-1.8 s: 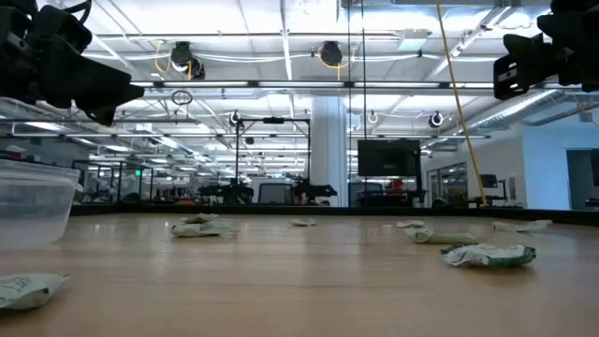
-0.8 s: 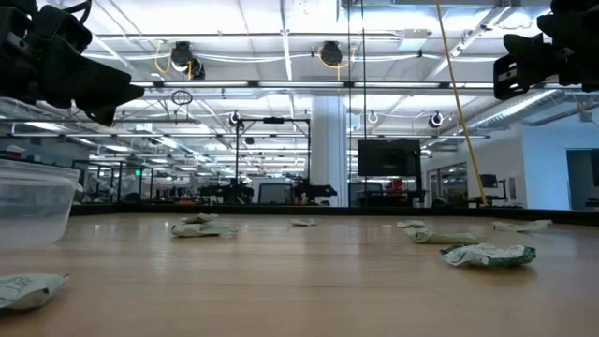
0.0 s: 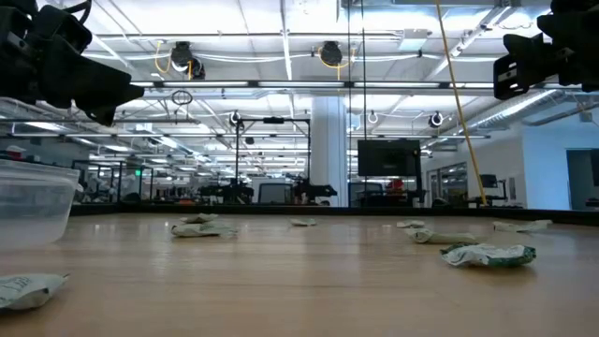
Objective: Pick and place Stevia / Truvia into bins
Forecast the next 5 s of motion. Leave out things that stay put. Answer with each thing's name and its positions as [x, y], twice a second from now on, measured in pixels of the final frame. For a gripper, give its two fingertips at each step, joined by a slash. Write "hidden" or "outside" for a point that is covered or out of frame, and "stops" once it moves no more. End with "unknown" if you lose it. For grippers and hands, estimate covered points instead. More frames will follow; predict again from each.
white-green sweetener packet: [522, 226] [522, 226] [522, 226] [522, 226] [522, 226] [522, 226] [522, 226] [522, 226] [522, 226] [522, 226] [503, 214]
robot's left gripper: [142, 90]/[128, 79] [142, 90]/[128, 78] [141, 90]/[128, 79] [143, 91]/[130, 80] [143, 91]/[131, 80] [144, 101]/[136, 87] [183, 79]/[182, 71] [189, 98]/[188, 90] [190, 95]/[190, 88] stops
robot's right gripper: [539, 26]/[509, 43] [539, 26]/[509, 43] [539, 26]/[509, 43] [539, 26]/[509, 43] [539, 24]/[509, 41] [487, 22]/[473, 35] [422, 103]/[421, 111] [448, 135]/[443, 147] [418, 120]/[415, 135] [474, 181]/[471, 184] [511, 222]/[510, 222]

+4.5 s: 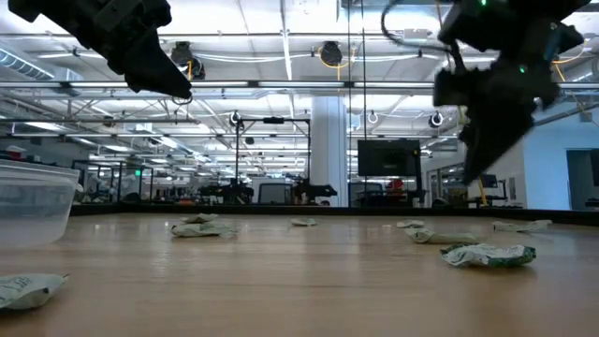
white-green sweetener packet: [522, 226] [503, 214] [483, 203] [440, 191] [298, 176] [156, 162] [41, 160] [30, 211] [26, 231] stops
robot's left gripper: [191, 94]/[190, 87] [192, 94]/[191, 86] [192, 93]/[191, 86] [195, 89]/[194, 82] [197, 95]/[199, 87] [195, 100]/[196, 92] [194, 100]/[196, 92] [195, 96]/[195, 86] [205, 83]/[206, 71] [203, 102]/[207, 93] [198, 187]/[197, 189]
robot's right gripper: [474, 181]/[471, 184] [511, 222]/[510, 222] [508, 229]/[507, 229] [421, 149]/[421, 150] [215, 44]/[215, 45] [59, 61]/[60, 61] [53, 99]/[65, 104] [138, 48]/[142, 54] [334, 53]/[330, 61] [392, 58]/[389, 64] [399, 58]/[396, 65]

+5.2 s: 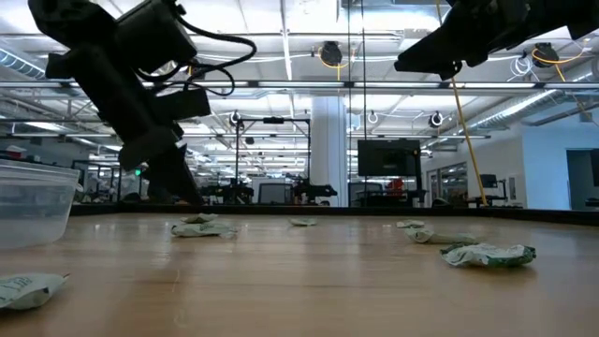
white-green sweetener packet: [199, 219] [199, 219] [144, 157] [88, 94] hidden hidden [5, 225] stops
robot's left gripper: [202, 196]/[201, 201] [202, 222]/[204, 230] [206, 218]/[206, 218] [136, 65]/[136, 65] outside outside [27, 167]/[12, 150] [134, 155]/[127, 140] [206, 165]/[208, 159] stops
robot's right gripper: [399, 58]/[396, 65] [399, 59]/[396, 65] [399, 59]/[396, 65] [400, 60]/[397, 66] [399, 59]/[397, 66] [399, 58]/[396, 65] [399, 58]/[396, 65] [390, 73]/[388, 78] [399, 155]/[401, 156] [414, 196]/[417, 198] [416, 224]/[418, 225]

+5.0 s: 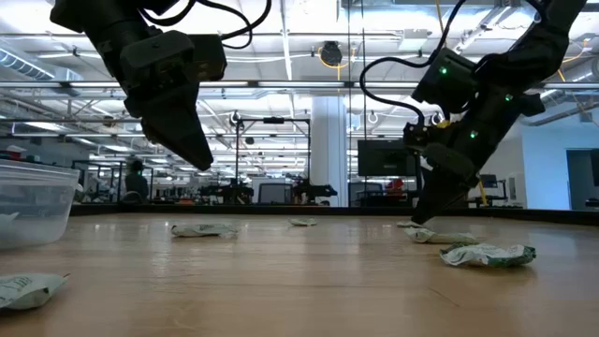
white-green sweetener packet: [410, 224] [399, 218] [377, 174] [355, 130] [339, 103] [333, 102] [328, 99] [304, 97] [104, 78] hidden hidden
robot's left gripper: [209, 166]/[210, 161] [214, 162]/[216, 157] [268, 110]/[275, 99] [313, 95]/[321, 80] [323, 102]/[331, 87] [324, 104]/[331, 90] [328, 97]/[328, 96] [310, 104]/[310, 104] [94, 96]/[94, 96] outside outside
robot's right gripper: [416, 224]/[418, 225] [397, 209]/[397, 209] [350, 129]/[350, 130] [344, 102]/[344, 102] [344, 102]/[344, 102] [342, 94]/[342, 94] [341, 89]/[341, 89] [341, 87]/[341, 91] [343, 94]/[343, 100] [342, 97]/[342, 102] [339, 90]/[340, 96]

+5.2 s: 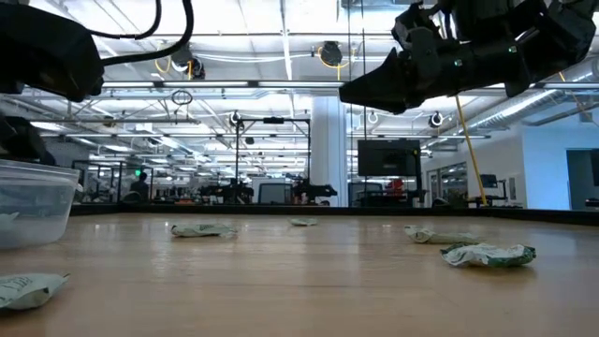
white-green sweetener packet: [302, 222] [302, 222] [302, 222] [302, 222] [302, 222] [299, 221] [296, 221] [292, 223] [287, 223] stops
robot's left gripper: outside [21, 158]/[10, 146] [202, 102]/[204, 95] [221, 101]/[223, 94] [221, 101]/[224, 95] [221, 101]/[224, 95] [221, 101]/[223, 95] [217, 101]/[219, 94] [210, 95]/[210, 86] [219, 91]/[220, 82] [220, 90]/[221, 81]
robot's right gripper: [339, 92]/[340, 98] [331, 75]/[330, 82] [324, 142]/[325, 143] [317, 211]/[323, 210] [314, 211]/[320, 210] [310, 217]/[315, 216] [307, 232]/[312, 231] [299, 224]/[299, 224] [287, 185]/[287, 184] [283, 207]/[289, 205] [286, 218]/[291, 217]

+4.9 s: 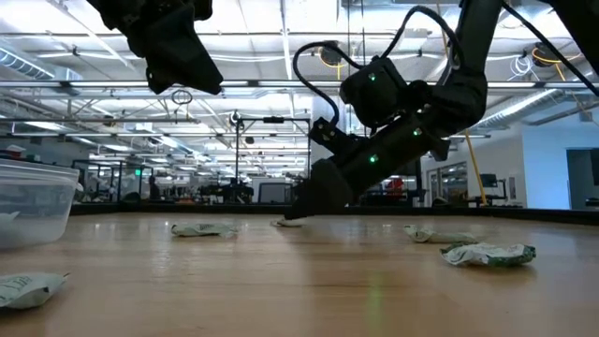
white-green sweetener packet: [287, 223] [284, 222] [279, 192] [274, 130] [275, 120] [273, 117] [265, 101] [264, 98] [264, 98] [224, 98] [167, 92]
robot's left gripper: [220, 90]/[221, 81] [221, 89]/[222, 80] [219, 99]/[222, 89] [253, 115]/[254, 107] [245, 129]/[247, 121] [258, 120]/[259, 104] [267, 108]/[267, 82] [270, 107]/[272, 91] [270, 100]/[270, 99] [251, 113]/[251, 113] [103, 62]/[103, 61]
robot's right gripper: [287, 216]/[293, 215] [276, 238]/[280, 236] [267, 176]/[267, 176] [270, 108]/[270, 108] [267, 104]/[267, 104] [265, 99]/[265, 99] [260, 82]/[260, 82] [257, 74]/[257, 74] [258, 75]/[258, 75] [258, 73]/[258, 77] [262, 87]/[261, 89]

